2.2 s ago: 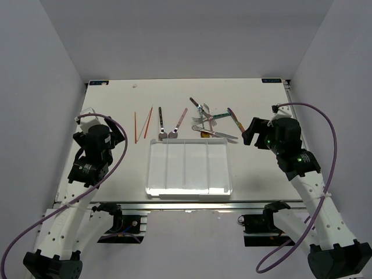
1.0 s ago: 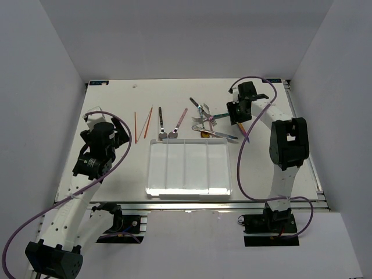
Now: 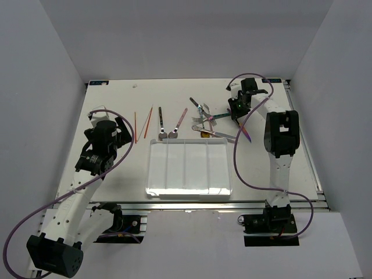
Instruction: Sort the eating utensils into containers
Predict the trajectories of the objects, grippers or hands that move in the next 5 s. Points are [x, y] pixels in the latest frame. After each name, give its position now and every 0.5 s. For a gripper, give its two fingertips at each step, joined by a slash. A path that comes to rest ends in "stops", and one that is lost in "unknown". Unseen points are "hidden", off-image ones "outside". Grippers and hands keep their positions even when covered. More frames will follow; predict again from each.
iridescent knife: [240, 125] [244, 118] [231, 141] [219, 159] [217, 163] [215, 170] stops
ornate silver knife: [214, 133] [214, 133] [214, 133] [214, 133] [214, 133] [214, 133] [214, 133] [214, 133] [214, 132] [214, 130] [216, 125]
robot's right gripper: [233, 119]/[235, 118] [238, 113]/[241, 112] [221, 118]/[223, 118] [214, 143]/[217, 143] [214, 150]/[216, 149] [208, 147]/[225, 143] [205, 123]/[213, 116] [206, 134]/[212, 128] [209, 132]/[210, 131] [210, 129]/[210, 128] [214, 124]/[215, 123]

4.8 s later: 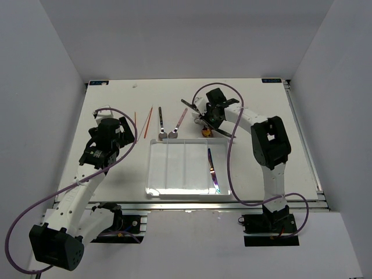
ornate silver knife: [215, 129] [218, 122] [216, 128] [213, 139] [213, 130] [213, 127] [213, 127] [212, 128] [212, 130] [213, 132] [213, 124]
robot's right gripper: [211, 127]/[212, 126] [214, 122]/[215, 121] [214, 115]/[215, 114] [213, 149]/[213, 149] [210, 146]/[217, 144] [200, 127]/[208, 119] [200, 129]/[203, 123] [197, 127]/[200, 122] [198, 126]/[199, 124] [200, 126]/[201, 124] [202, 117]/[203, 115]

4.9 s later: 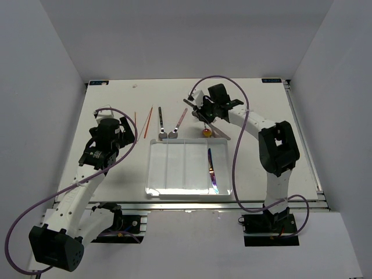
ornate silver knife: [212, 126] [218, 115] [222, 113] [220, 141] [219, 167] [220, 170] stops
robot's right gripper: [200, 119]/[201, 117] [209, 106]/[211, 104] [218, 100]/[220, 99] [211, 141]/[213, 140] [216, 150]/[221, 150] [208, 131]/[224, 129] [201, 115]/[208, 114] [200, 123]/[205, 121] [204, 122]/[204, 122] [202, 109]/[202, 109] [200, 122]/[200, 122]

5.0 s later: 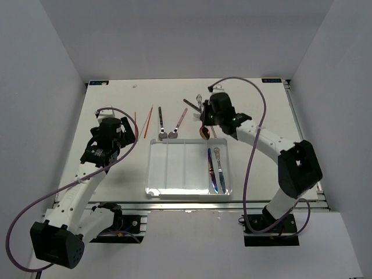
ornate spoon with golden bowl: [202, 119] [195, 146] [193, 155] [194, 163] stops
dark-handled spoon: [162, 124] [162, 124] [162, 124] [162, 124] [162, 124] [162, 124] [162, 124] [162, 124] [162, 123] [166, 110] [183, 133]
robot's left gripper: [110, 140]/[130, 134] [110, 140]/[130, 134] [110, 140]/[130, 134] [110, 140]/[130, 134] [119, 125]/[138, 118] [151, 113]/[162, 109] [159, 120]/[166, 119] [161, 124]/[163, 124] [162, 123]/[164, 123] [164, 98]/[166, 97] [189, 137]/[192, 137]
robot's right gripper: [201, 118]/[201, 118] [194, 148]/[194, 148] [192, 154]/[192, 154] [192, 160]/[193, 160] [187, 156]/[202, 154] [200, 141]/[212, 139] [201, 149]/[213, 147] [200, 151]/[211, 149] [201, 151]/[212, 149] [203, 149]/[213, 147] [214, 136]/[231, 136]

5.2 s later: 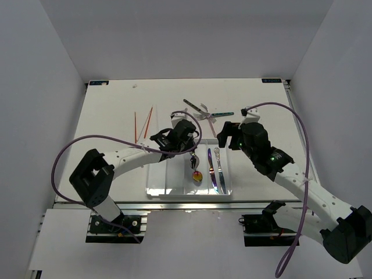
dark-handled spoon: [192, 150] [195, 159] [194, 162] [192, 159] [192, 159] [191, 160] [192, 163] [193, 168] stops
robot's left gripper: [192, 145]/[194, 144] [195, 154]/[197, 154] [185, 152]/[202, 150] [191, 133]/[200, 133] [191, 141]/[198, 142] [192, 146]/[194, 147] [194, 149]/[196, 149] [193, 155]/[198, 155] [185, 147]/[201, 147] [170, 100]/[185, 100] [174, 110]/[187, 111]
robot's right gripper: [218, 135]/[235, 135] [219, 138]/[237, 137] [219, 138]/[236, 138] [219, 141]/[236, 140] [220, 141]/[237, 140] [220, 141]/[236, 140] [219, 142]/[235, 141] [218, 142]/[235, 141] [218, 142]/[234, 141] [216, 143]/[232, 141] [214, 141]/[230, 139]

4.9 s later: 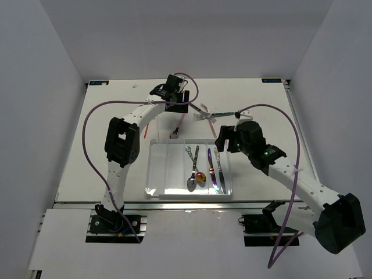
pink-handled spoon: [179, 124] [179, 124] [172, 122] [168, 115] [170, 105] [186, 132] [199, 155] [199, 165] [194, 167] stops
robot's left gripper: [171, 110]/[186, 112] [177, 121]/[183, 122] [174, 120]/[175, 120] [166, 111]/[167, 111] [168, 97]/[169, 97] [183, 121]/[184, 121] [200, 149]/[201, 149] [199, 157]/[200, 157] [189, 161]/[202, 160] [157, 125]/[175, 120] [149, 121]/[159, 120]
robot's right gripper: [216, 142]/[232, 140] [213, 142]/[229, 140] [212, 142]/[228, 140] [213, 140]/[229, 138] [216, 137]/[233, 136] [226, 134]/[244, 134] [227, 135]/[246, 135] [227, 137]/[246, 137] [226, 138]/[244, 138] [223, 139]/[240, 138] [218, 144]/[234, 142]

